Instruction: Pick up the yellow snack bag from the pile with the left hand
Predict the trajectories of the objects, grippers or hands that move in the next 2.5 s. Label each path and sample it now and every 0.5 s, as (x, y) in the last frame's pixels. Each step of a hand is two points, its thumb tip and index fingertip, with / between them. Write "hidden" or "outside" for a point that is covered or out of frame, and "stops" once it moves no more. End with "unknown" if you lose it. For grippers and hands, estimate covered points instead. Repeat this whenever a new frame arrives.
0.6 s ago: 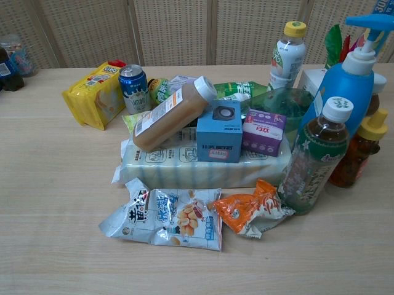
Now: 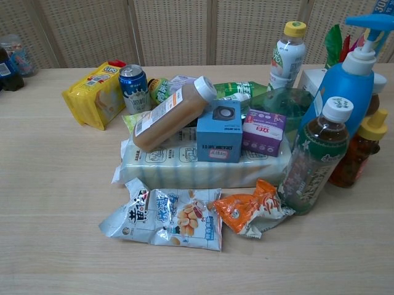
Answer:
yellow snack bag: (96, 95) (96, 95) (98, 95) (102, 96) (80, 77) (37, 27)
left robot hand: outside outside (46, 113)/(58, 74) (94, 113)/(103, 82) (74, 92)/(78, 60) (33, 41)/(26, 0)

